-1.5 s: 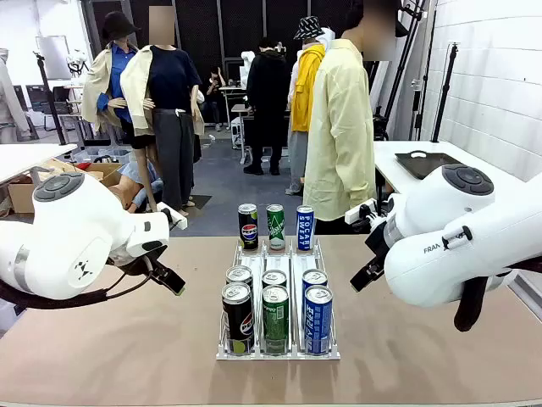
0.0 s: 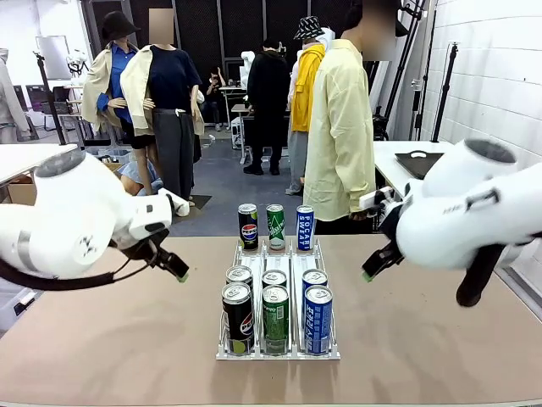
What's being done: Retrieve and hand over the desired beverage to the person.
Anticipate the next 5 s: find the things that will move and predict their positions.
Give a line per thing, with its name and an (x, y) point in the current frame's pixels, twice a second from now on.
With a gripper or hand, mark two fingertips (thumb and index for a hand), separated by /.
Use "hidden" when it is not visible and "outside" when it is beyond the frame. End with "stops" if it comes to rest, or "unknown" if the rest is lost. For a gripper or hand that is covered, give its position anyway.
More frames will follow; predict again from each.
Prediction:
black serving tray: (434, 166) (434, 166) (434, 166) (434, 166) (431, 154) (411, 138) (390, 139) (344, 146) (307, 153) (281, 159) (270, 162)
left gripper: (185, 279)/(181, 275) (155, 229)/(145, 239) (125, 180)/(108, 203) (53, 179)/(56, 213) (47, 189)/(56, 222) stops
right gripper: (365, 279)/(368, 274) (398, 245)/(406, 251) (431, 210)/(443, 228) (464, 189)/(467, 217) (475, 193)/(469, 222) stops
hand on the left: (367, 219)/(362, 227) (406, 198)/(402, 206) (446, 176)/(442, 185) (455, 171)/(451, 180) (450, 159)/(446, 168) (423, 141)/(418, 150) (380, 145)/(375, 154) (306, 148)/(301, 157) (262, 153)/(259, 162) (233, 155)/(230, 164) (221, 159)/(218, 167)
hand on the right: outside outside outside outside outside (403, 125)/(406, 130) (399, 125)/(402, 130) (377, 133)/(379, 140) (353, 142)/(356, 149) (329, 151)/(331, 159) (318, 152)/(320, 161)

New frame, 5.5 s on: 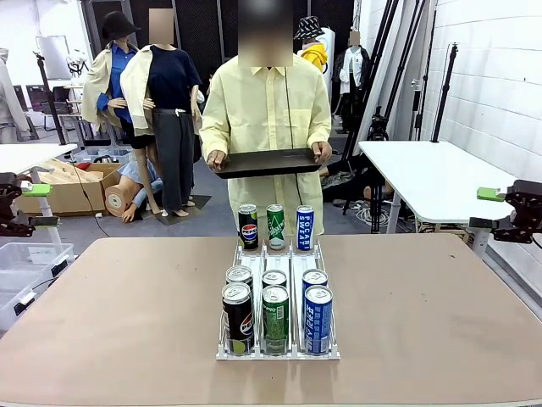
black serving tray: (268, 163) (272, 164) (275, 169) (278, 175) (277, 174) (277, 174) (278, 175) (279, 177) (281, 178) (278, 181) (274, 185)
hand on the left: (219, 160)/(216, 169) (223, 161)/(220, 171) (226, 165)/(224, 175) (228, 170)/(226, 179) (228, 170)/(226, 179) (228, 170)/(225, 180) (231, 168)/(228, 178) (237, 164)/(232, 176) (243, 160)/(236, 174) (240, 165)/(233, 178) (230, 177)/(224, 186)
hand on the right: (317, 152)/(319, 161) (320, 155)/(323, 164) (324, 161)/(327, 170) (327, 169)/(329, 177) (326, 168)/(329, 176) (325, 167)/(328, 176) (326, 168)/(328, 177) (327, 170)/(330, 178) (329, 171)/(331, 180) (325, 181)/(328, 192) (318, 197)/(324, 210)

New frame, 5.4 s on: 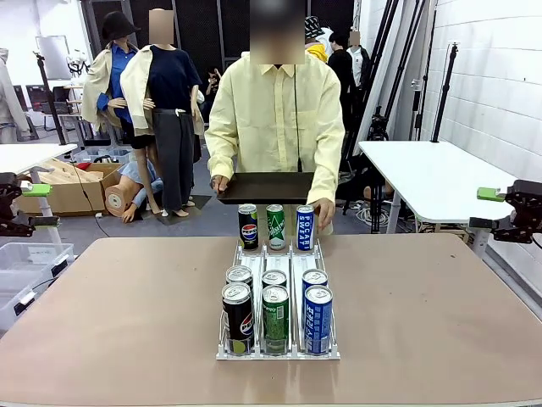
blue Pocari Sweat can: (305, 228) (304, 222) (303, 217) (300, 181) (301, 145) (307, 126) (309, 130) (309, 132) (308, 159) (308, 197) (304, 222)
hand on the right: (313, 209)/(320, 225) (311, 204)/(317, 219) (309, 198)/(315, 213) (310, 163)/(310, 180) (312, 129)/(310, 145) (319, 111)/(316, 127) (321, 114)/(318, 131) (322, 118)/(318, 133) (320, 140)/(318, 157) (317, 177)/(318, 194) (311, 201)/(314, 219)

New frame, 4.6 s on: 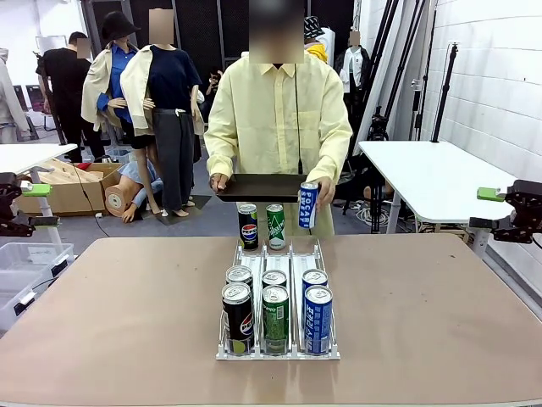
blue Pocari Sweat can: (307, 205) (303, 226) stops
right gripper: (477, 193)/(469, 222) (477, 193)/(469, 222) (477, 193)/(469, 222) (477, 193)/(469, 222) (471, 193)/(464, 221) (416, 208)/(425, 230) (367, 226)/(389, 240) (343, 256)/(372, 259) (320, 285)/(354, 277) (306, 306)/(344, 294) (303, 313)/(341, 298)
hand on the right: (316, 185)/(318, 202) (310, 205)/(313, 223) (309, 208)/(312, 225) (313, 194)/(338, 210) (317, 177)/(318, 188) (314, 177)/(316, 187) (313, 176)/(315, 186) (318, 176)/(319, 185) (322, 176)/(323, 184) stops

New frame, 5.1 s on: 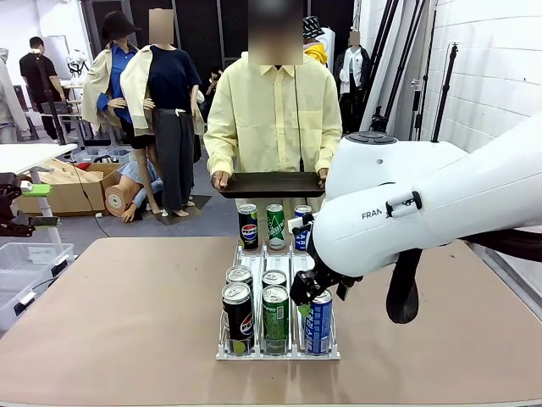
blue Pocari Sweat can: (318, 320) (318, 320) (318, 320) (319, 319) (319, 318) (318, 316) (318, 315) (318, 296) (347, 253) (395, 216) (426, 200)
blue Pocari Sweat can: (314, 301) (314, 301) (314, 301) (314, 301) (314, 301) (314, 301) (314, 301) (315, 304) (317, 314) (318, 320) (318, 320)
right gripper: (303, 314)/(340, 298) (304, 314)/(340, 299) (304, 314)/(340, 299) (305, 313)/(336, 301) (306, 312)/(333, 301) (306, 311)/(332, 299) (305, 309)/(332, 298) (305, 291)/(332, 278) (333, 246)/(362, 235) (383, 206)/(410, 197) (415, 188)/(441, 181)

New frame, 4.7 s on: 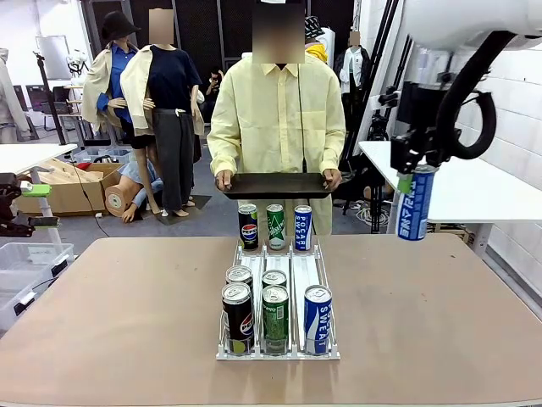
black serving tray: (278, 186) (278, 186) (279, 184) (281, 183) (282, 181) (279, 208) (277, 214) stops
blue Pocari Sweat can: (415, 203) (433, 198) (432, 199) (432, 199) (432, 199) (432, 199) (429, 199) (399, 185) (365, 173) (340, 181) (314, 189)
right gripper: (404, 191)/(430, 182) (422, 187)/(448, 180) (421, 187)/(448, 180) (421, 187)/(447, 180) (420, 187)/(447, 181) (420, 187)/(447, 181) (417, 187)/(444, 181) (387, 174)/(414, 168) (353, 163)/(378, 157) (329, 172)/(352, 166) (304, 181)/(325, 175)
hand on the left: (227, 181)/(222, 190) (227, 181)/(222, 190) (223, 179)/(218, 189) (220, 178)/(215, 187) (216, 176)/(211, 186) (207, 205)/(200, 211) (203, 213)/(195, 219) stops
hand on the right: (328, 177)/(330, 187) (328, 177)/(330, 187) (335, 176)/(337, 187) (342, 174)/(344, 186) (349, 173)/(351, 186) (353, 199)/(356, 210) (353, 203)/(355, 214) (350, 203)/(353, 215) (348, 204)/(352, 216) (350, 206)/(353, 218) (352, 208)/(355, 219)

